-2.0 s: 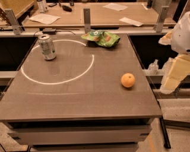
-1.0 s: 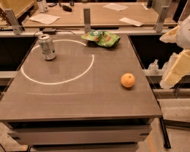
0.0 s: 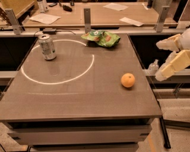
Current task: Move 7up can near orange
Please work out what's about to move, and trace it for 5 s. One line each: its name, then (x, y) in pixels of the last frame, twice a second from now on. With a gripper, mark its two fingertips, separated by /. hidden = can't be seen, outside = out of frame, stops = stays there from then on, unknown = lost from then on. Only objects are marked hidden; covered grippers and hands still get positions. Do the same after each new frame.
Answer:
robot gripper: (158, 77)/(157, 45) (149, 73)/(156, 44) (140, 69)/(154, 44) (140, 63)/(153, 43) (135, 52)/(147, 36) (123, 43)/(142, 22) (109, 34)/(131, 13) (103, 24)/(123, 5) (104, 19)/(124, 0) (92, 31)/(106, 7) (76, 44)/(85, 14)

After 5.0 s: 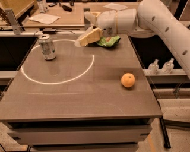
robot gripper: (76, 44)/(85, 14) (63, 57)/(78, 27) (56, 62)/(73, 33) (54, 61)/(70, 35) (56, 59)/(71, 33) (52, 58)/(68, 33) (46, 58)/(63, 35) (41, 57)/(59, 35) (37, 56)/(55, 34) (37, 53)/(49, 37) (39, 49)/(45, 41)

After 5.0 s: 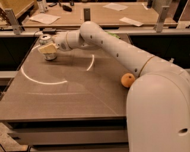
silver 7up can: (48, 47) (51, 48) (55, 48) (62, 47) (77, 44) (83, 44) (89, 44) (98, 46) (107, 49) (115, 52) (124, 55)
robot gripper: (39, 49)/(45, 41) (43, 50)/(49, 41) (46, 50)/(52, 41) (54, 49)/(59, 40) (68, 46)/(74, 37) (74, 46)/(80, 37) (80, 46)/(86, 37) (89, 48)/(95, 40) (98, 51)/(104, 42) (105, 53)/(111, 44) (115, 57)/(120, 48)

